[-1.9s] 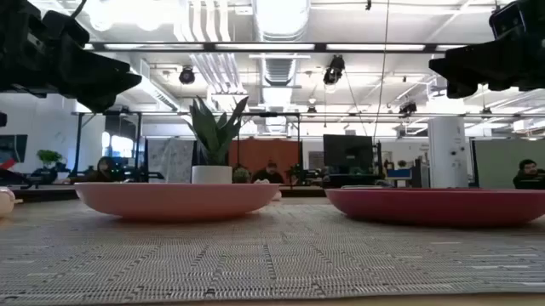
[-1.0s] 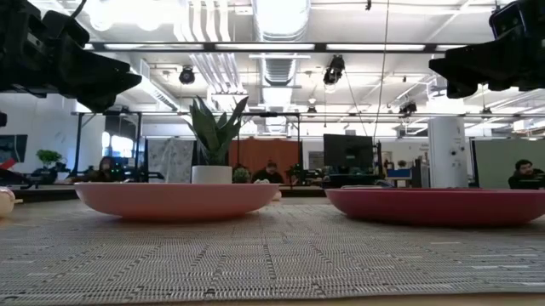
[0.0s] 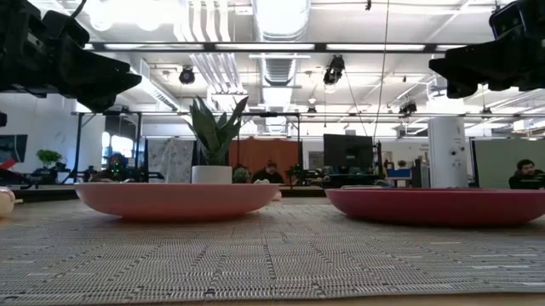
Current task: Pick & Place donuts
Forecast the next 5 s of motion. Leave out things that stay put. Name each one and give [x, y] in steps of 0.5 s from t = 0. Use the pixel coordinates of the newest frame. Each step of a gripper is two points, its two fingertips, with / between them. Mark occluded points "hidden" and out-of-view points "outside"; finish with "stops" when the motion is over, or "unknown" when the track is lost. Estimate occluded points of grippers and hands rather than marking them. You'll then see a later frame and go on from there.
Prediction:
red frosted donut: hidden hidden hidden hidden hidden hidden hidden hidden hidden [402, 144] [384, 172]
robot's right gripper: [444, 57]/[430, 64] [435, 38]/[426, 58] [417, 62]/[416, 79] [403, 84]/[405, 99] [462, 139]/[475, 143] [455, 172]/[479, 169] [450, 199]/[466, 191] [459, 200]/[467, 195] [437, 169]/[437, 169] [394, 136]/[394, 137] [379, 170]/[379, 171]

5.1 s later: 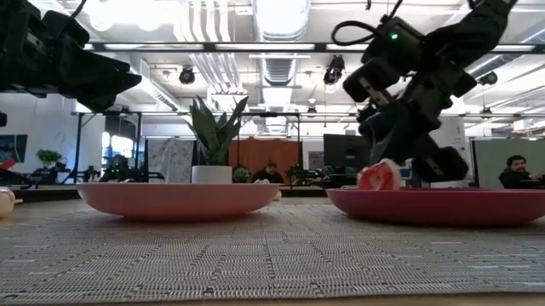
red frosted donut: [379, 179] [381, 187] [431, 190] [444, 190] [402, 171] [403, 178] [403, 185] [406, 190] [410, 193] hidden hidden
dark red plate: [441, 207] [446, 207] [473, 206] stops
robot's right gripper: [370, 173]/[370, 173] [376, 182]/[376, 183] [423, 185]/[424, 185] [429, 181]/[436, 184] [393, 161]/[394, 162] [392, 164]/[394, 166] [387, 182]/[391, 186] [403, 186]/[414, 194] [418, 172]/[427, 174] [496, 149]/[492, 152] outside

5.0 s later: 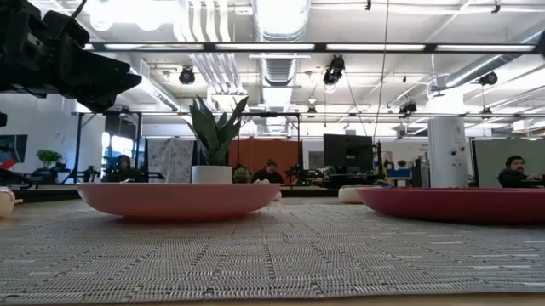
pale cream donut: hidden hidden hidden hidden [517, 138] [468, 102] [411, 64] [363, 38] [314, 11] hidden hidden
robot's left gripper: [137, 84]/[128, 76] [137, 85]/[128, 77] [137, 85]/[128, 77] [137, 85]/[128, 77] [137, 85]/[128, 77] [137, 85]/[128, 77] [127, 4]/outside [140, 9]/outside [207, 27]/[208, 10] outside outside
robot's right gripper: outside outside outside outside outside [453, 107]/[453, 107] [391, 25]/[391, 25] [342, 10]/[342, 11] outside outside outside

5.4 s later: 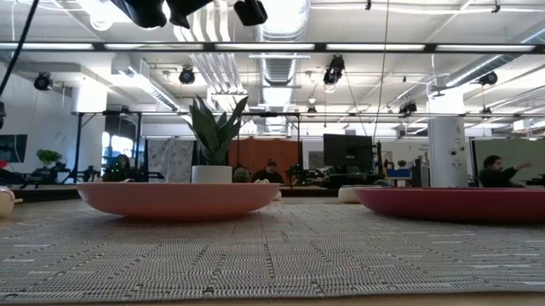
pale cream donut: hidden hidden hidden hidden [345, 84] [404, 114] hidden hidden hidden hidden hidden
dark red plate: [465, 205] [465, 205] [465, 205] [465, 205] [465, 205] [464, 205] [460, 204] [457, 204] stops
robot's left gripper: outside outside outside [304, 5]/[304, 4] [339, 91]/[339, 90] [396, 135]/[396, 134] [409, 199]/[410, 198] [386, 201]/[396, 193] [354, 141]/[367, 131] [301, 72]/[309, 62] [257, 67]/[262, 54]
robot's right gripper: outside outside outside outside/[348, 14] [363, 23]/[374, 38] [384, 42]/[397, 53] [418, 29]/[429, 40] [429, 27]/[439, 37] [460, 63]/[466, 77] outside outside

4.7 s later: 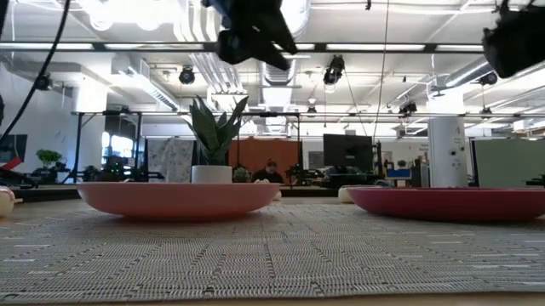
robot's left gripper: [285, 62]/[291, 52] [247, 62]/[252, 49] [246, 53]/[250, 39] [245, 54]/[250, 39] [246, 53]/[251, 39] [247, 52]/[252, 38] [244, 49]/[249, 33] [219, 79]/[225, 67] [254, 132]/[260, 126] [256, 157]/[258, 160] [262, 167]/[263, 169]
robot's right gripper: outside outside outside outside outside [467, 168]/[468, 168] [449, 182]/[456, 183] [408, 133]/[416, 139] [413, 104]/[421, 108] [435, 77]/[446, 84] [445, 85]/[452, 90]

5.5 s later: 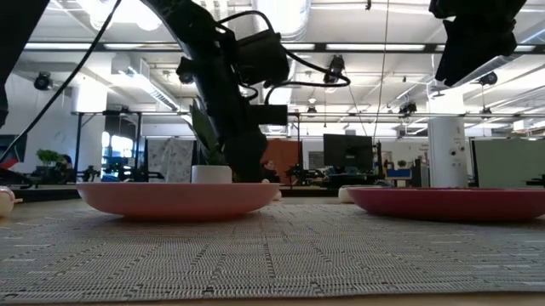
blue frosted donut: hidden hidden hidden [328, 37] [349, 12] [369, 18] [372, 23] [375, 28] hidden hidden hidden
robot's left gripper: [259, 186]/[261, 190] [254, 197]/[256, 202] [264, 182]/[264, 182] [329, 8]/[329, 7] outside [369, 8]/[369, 8] [372, 9]/[372, 9] [371, 19]/[372, 18] [360, 52]/[367, 32] [323, 27]/[333, 11] [266, 35]/[275, 24]
robot's right gripper: [438, 80]/[446, 84] [438, 80]/[446, 85] [433, 78]/[441, 82] [386, 28]/[379, 30] [382, 23]/[368, 20] [383, 21]/[370, 20] [382, 24]/[371, 25] [381, 29]/[379, 29] [484, 91]/[484, 92] [520, 181]/[520, 181] [504, 204]/[501, 209]

